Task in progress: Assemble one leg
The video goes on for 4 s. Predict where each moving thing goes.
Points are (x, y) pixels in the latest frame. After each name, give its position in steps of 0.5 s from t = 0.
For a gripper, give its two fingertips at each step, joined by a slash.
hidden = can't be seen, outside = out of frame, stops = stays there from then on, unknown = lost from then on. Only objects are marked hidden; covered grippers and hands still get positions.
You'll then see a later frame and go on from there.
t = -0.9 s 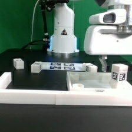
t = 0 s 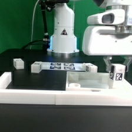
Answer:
gripper: (113, 71)/(122, 71) (112, 71)/(123, 72) (115, 71)/(123, 72) (111, 70)/(128, 73) (108, 70)/outside (110, 71)/outside (111, 71)/(128, 70) (115, 71)/(124, 70) (111, 70)/(122, 71)

